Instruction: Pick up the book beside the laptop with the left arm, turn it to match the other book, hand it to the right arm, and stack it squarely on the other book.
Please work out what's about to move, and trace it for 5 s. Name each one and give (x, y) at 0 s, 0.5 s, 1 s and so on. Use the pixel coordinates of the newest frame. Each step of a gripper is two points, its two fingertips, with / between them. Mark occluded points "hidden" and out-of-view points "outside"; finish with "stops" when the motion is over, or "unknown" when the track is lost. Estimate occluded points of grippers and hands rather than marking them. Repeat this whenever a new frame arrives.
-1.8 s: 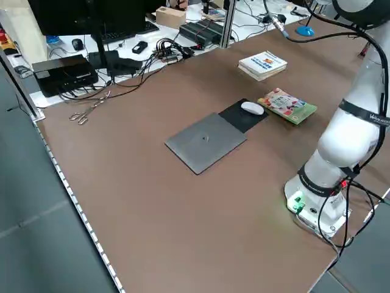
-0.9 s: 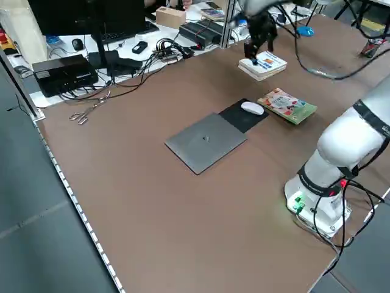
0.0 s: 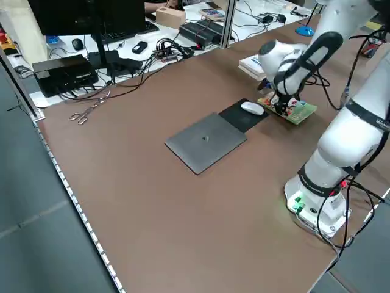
green book with colourful cover: (287, 106) (287, 106) (287, 106) (287, 106) (287, 106) (287, 106) (286, 104) (284, 99) (281, 92) (276, 74) (272, 58)
black two-finger gripper: (280, 114)/(289, 101) (280, 120)/(289, 106) (279, 126)/(290, 111) (280, 129)/(290, 114) (281, 127)/(288, 115) (282, 124)/(287, 115) (281, 118)/(284, 112) (278, 108)/(281, 102) (274, 95)/(277, 90) (269, 72)/(272, 69) (264, 52)/(267, 49)

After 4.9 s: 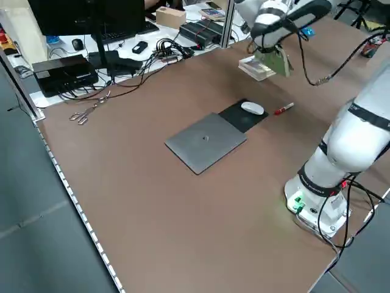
green book with colourful cover: (272, 60) (269, 51) (266, 42) (265, 43) (264, 45) (264, 47) (266, 51) (264, 55) (262, 60) (262, 62) (263, 63)
black two-finger gripper: (264, 54)/(268, 51) (262, 42)/(266, 39) (260, 29)/(264, 27) (260, 31)/(264, 29) (259, 32)/(264, 31) (259, 35)/(263, 34) (260, 40)/(264, 38) (257, 45)/(261, 43) (254, 51)/(258, 48) (253, 55)/(257, 52) (252, 59)/(255, 55)

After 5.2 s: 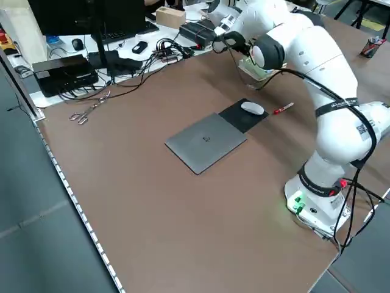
black two-finger gripper: (252, 61)/(255, 57) (252, 61)/(256, 55) (252, 61)/(256, 54) (253, 59)/(258, 51) (253, 47)/(259, 40) (253, 34)/(262, 27) (263, 30)/(270, 25) (275, 29)/(279, 26) (280, 33)/(283, 31) (274, 45)/(277, 45) (269, 58)/(271, 58)

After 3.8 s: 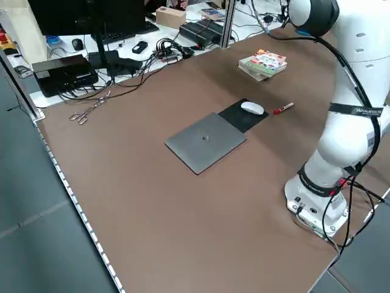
black two-finger gripper: (282, 28)/(285, 26) (276, 41)/(279, 39) (271, 53)/(273, 52) (266, 64)/(268, 64) (265, 68)/(267, 68) (263, 68)/(266, 68) (262, 66)/(264, 66) (260, 65)/(263, 65) (260, 63)/(262, 63) (261, 56)/(263, 56) (261, 48)/(264, 48)

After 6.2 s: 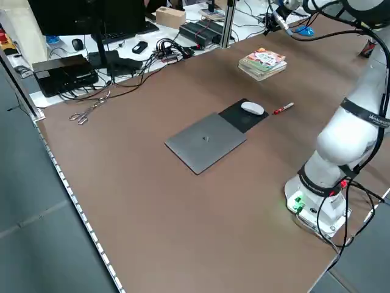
black two-finger gripper: (264, 35)/(267, 35) (265, 41)/(267, 41) (265, 48)/(267, 48) (266, 51)/(268, 51) (267, 52)/(269, 52) (268, 54)/(270, 54) (269, 55)/(271, 55) (269, 55)/(272, 55) (274, 41)/(276, 41) (278, 27)/(280, 27) outside

